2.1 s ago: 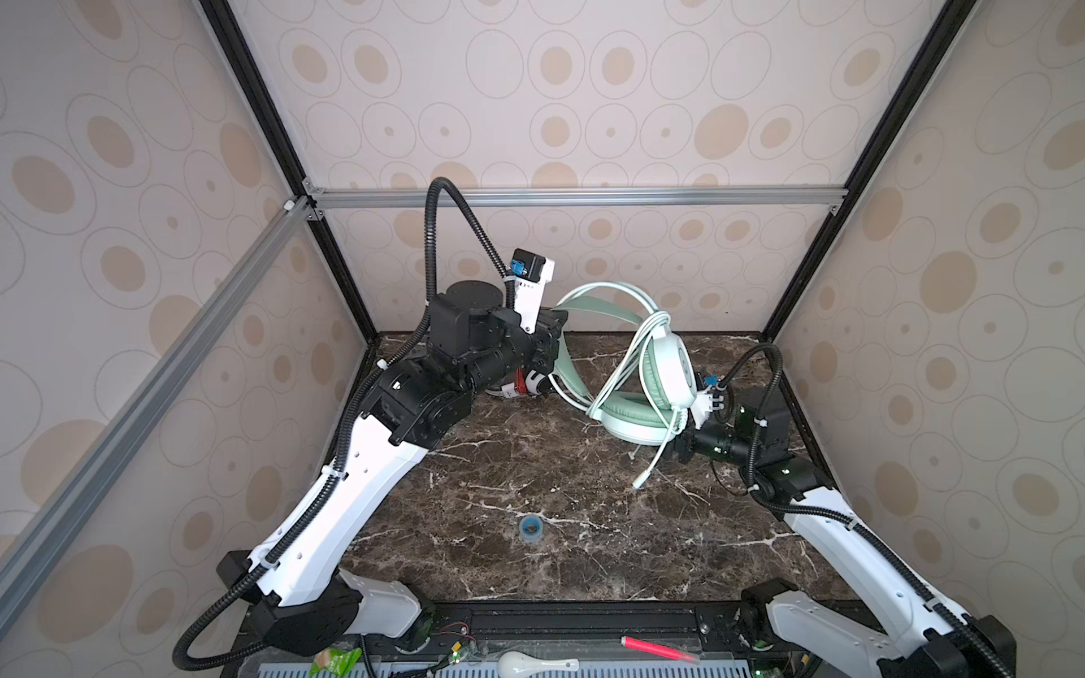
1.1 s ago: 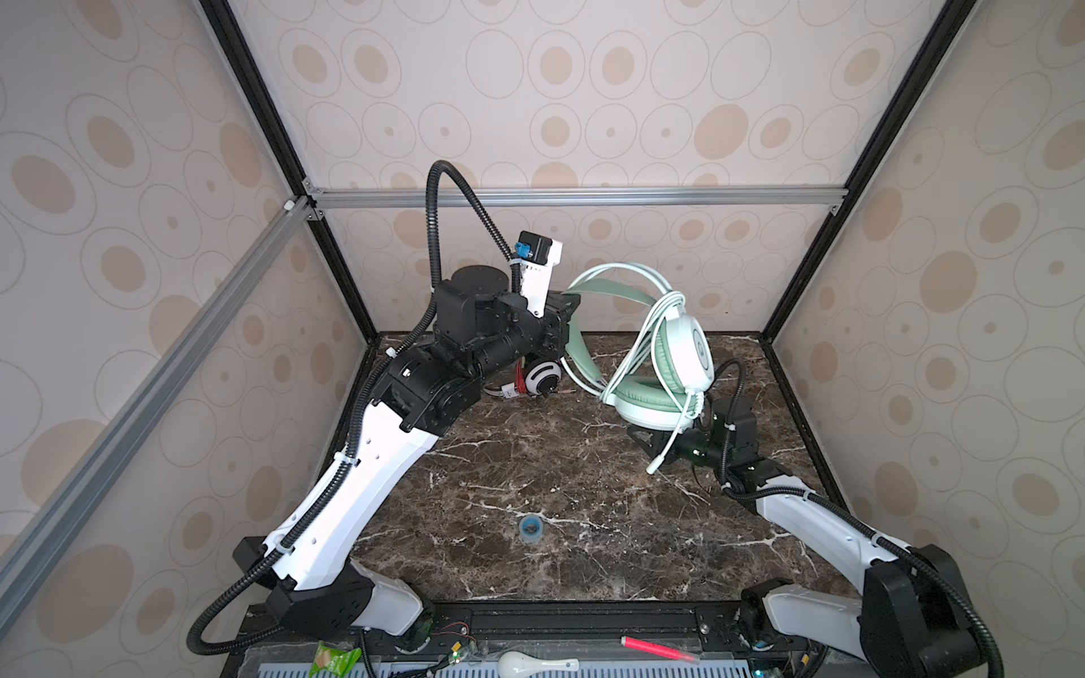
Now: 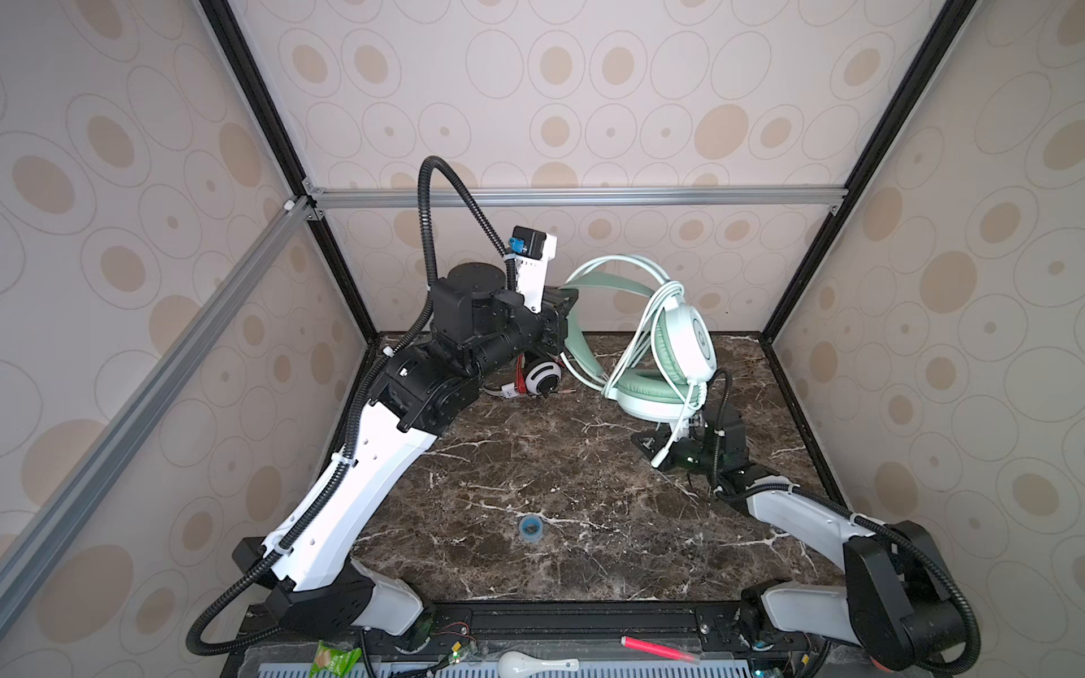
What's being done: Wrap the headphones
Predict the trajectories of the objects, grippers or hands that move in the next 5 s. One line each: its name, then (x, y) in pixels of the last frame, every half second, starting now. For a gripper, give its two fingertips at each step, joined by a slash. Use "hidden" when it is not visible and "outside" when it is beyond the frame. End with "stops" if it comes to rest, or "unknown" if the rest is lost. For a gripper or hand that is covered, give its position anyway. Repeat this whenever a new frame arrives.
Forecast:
mint green headphones: (646, 342) (641, 295) (629, 288) (612, 314) (595, 368) (587, 424) (592, 441) (595, 451) (594, 457) (592, 457) (598, 443)
robot's left gripper: (575, 292)/(576, 292) (563, 277)/(564, 276) (555, 278)/(556, 278) (544, 300)/(544, 299) (536, 350)/(537, 350) (538, 393)/(539, 393) (546, 404)/(547, 405) (553, 411)/(554, 411) stops
robot's right gripper: (633, 438)/(634, 437) (618, 445)/(619, 445) (600, 464)/(602, 462) (582, 490)/(584, 488) (576, 463)/(578, 461) (598, 406)/(600, 404) (627, 405)/(629, 403) (633, 419)/(635, 418) (635, 427)/(645, 421) (643, 444)/(666, 431) (659, 438)/(691, 426)

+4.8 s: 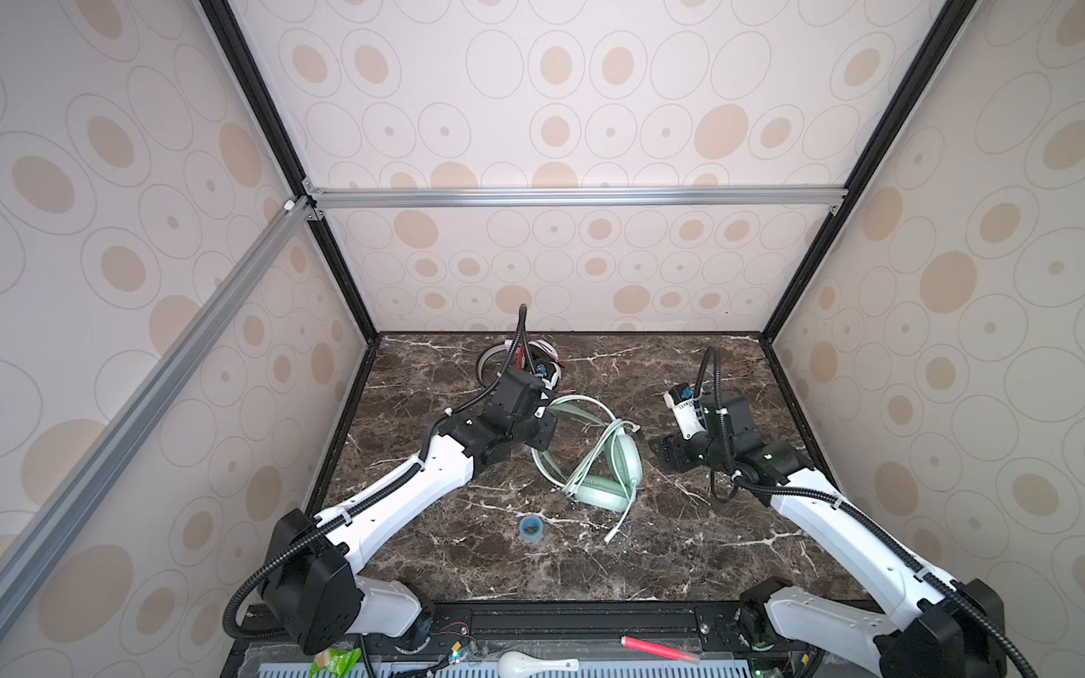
mint green headphones: (590, 454) (612, 425) (634, 395) stops
robot's left gripper: (550, 416)/(551, 416) (563, 404)/(565, 404) (587, 380)/(588, 380) (594, 379)/(595, 379) (593, 382)/(597, 381) (591, 382)/(605, 378) (582, 362)/(611, 360) (508, 400)/(552, 404) (423, 434)/(468, 425) (410, 440)/(454, 430) (407, 432)/(449, 425)
robot's right gripper: (651, 443)/(680, 431) (671, 422)/(713, 407) (685, 419)/(732, 402) (693, 419)/(741, 402) (695, 418)/(743, 400) (695, 416)/(744, 398) (712, 419)/(765, 408) (717, 434)/(769, 436) (724, 443)/(772, 454) (713, 433)/(758, 442) (699, 426)/(741, 429)

